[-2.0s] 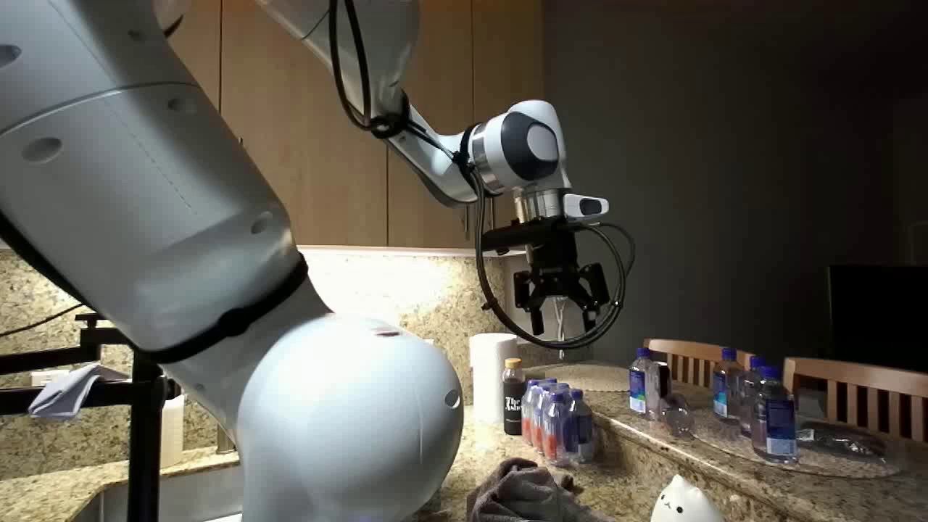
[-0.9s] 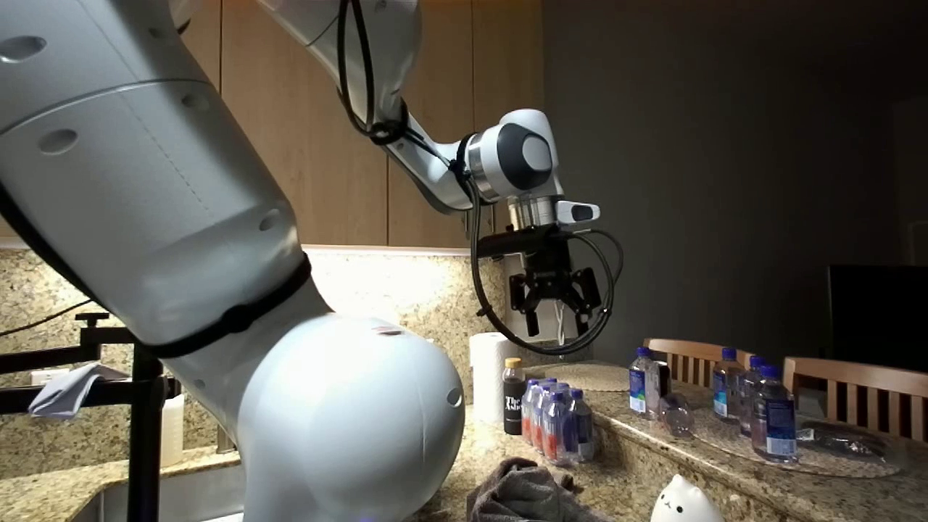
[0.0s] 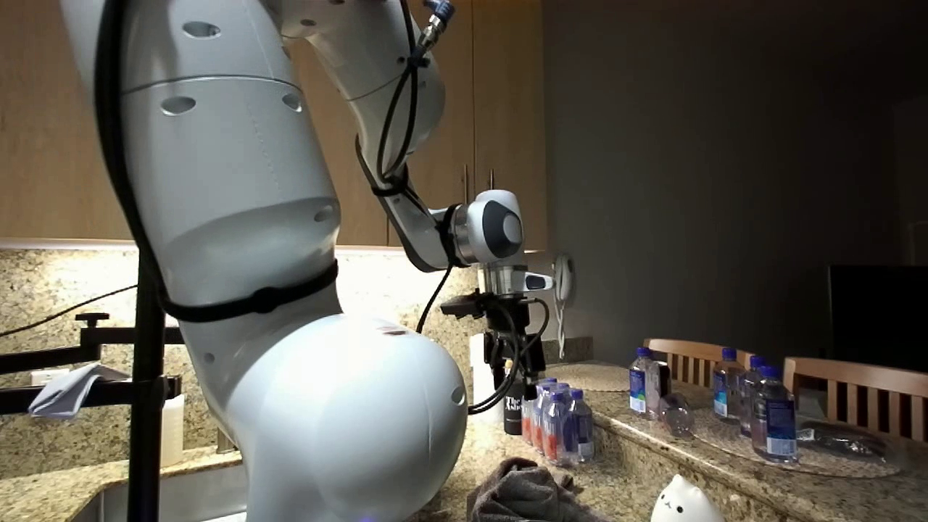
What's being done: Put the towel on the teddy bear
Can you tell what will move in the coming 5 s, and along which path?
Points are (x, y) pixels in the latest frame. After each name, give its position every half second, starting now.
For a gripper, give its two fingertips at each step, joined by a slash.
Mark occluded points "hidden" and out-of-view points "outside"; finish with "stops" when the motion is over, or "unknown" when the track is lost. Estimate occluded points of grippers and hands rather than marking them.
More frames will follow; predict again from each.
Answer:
gray towel: (528, 497) (528, 497) (528, 497) (528, 497) (528, 497) (528, 497) (528, 497) (530, 498) (531, 499) (534, 495) (545, 482)
gripper: (531, 398)/(503, 390) (523, 424)/(501, 409) (516, 433)/(494, 418) (519, 464)/(498, 447) (537, 508)/(517, 487) outside/(519, 507) outside/(520, 516) outside/(523, 509) outside/(527, 517) (526, 517)/(525, 513) (540, 477)/(538, 474)

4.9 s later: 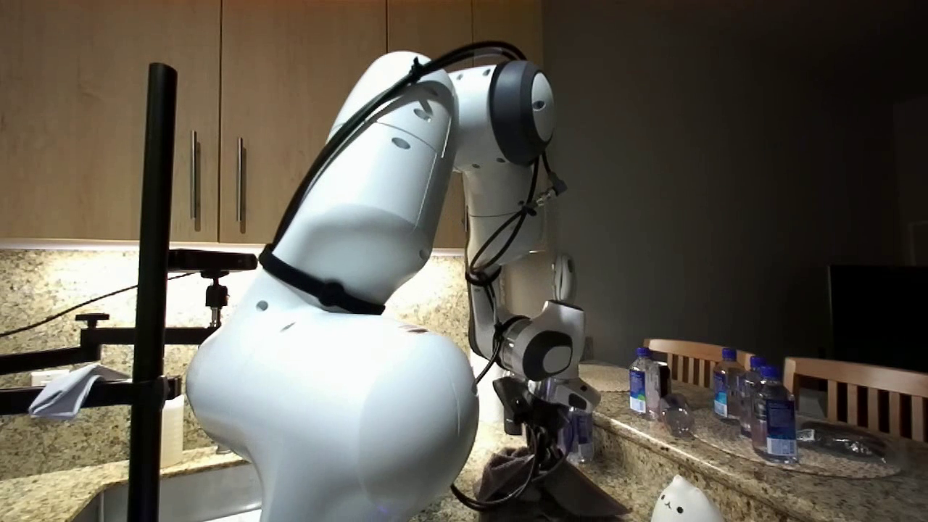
gray towel: (544, 484) (555, 467) (566, 447) (602, 440) (645, 444) (660, 441) (674, 439) (689, 437) (704, 440) (730, 463) (717, 490)
gripper: (537, 482)/(535, 479) (557, 441)/(554, 439) (580, 406)/(577, 405) (620, 392)/(616, 391) (662, 392)/(658, 391) (689, 369)/(685, 368) (685, 385)/(680, 384) (695, 370)/(691, 369) (708, 368)/(703, 366) (725, 413)/(719, 411) (762, 496)/(757, 493)

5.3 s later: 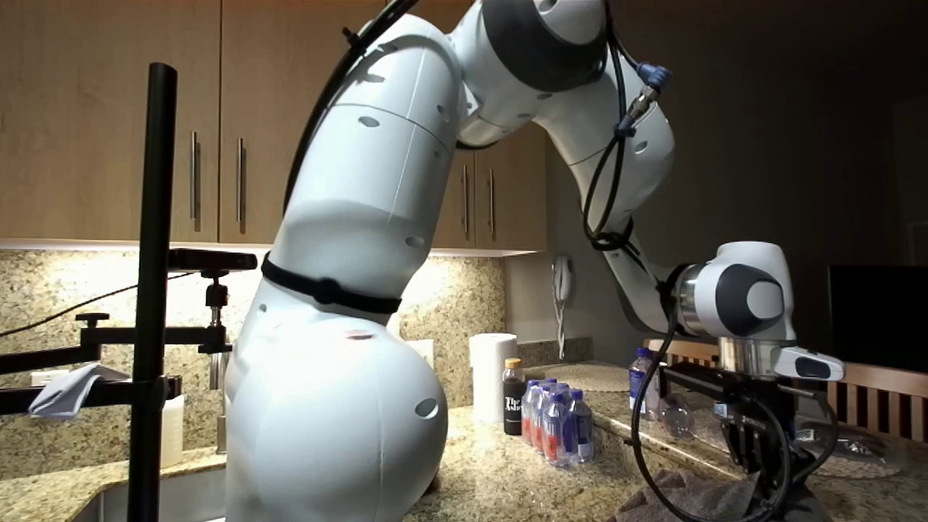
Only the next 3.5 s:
gray towel: (710, 505) (696, 504) (682, 504) (673, 503) stops
gripper: (774, 514)/(763, 507) (789, 501)/(753, 482) (795, 479)/(746, 456) (743, 445)/(700, 427) (655, 400)/(625, 390) (617, 386)/(591, 385) (626, 366)/(595, 365) (617, 374)/(576, 367)

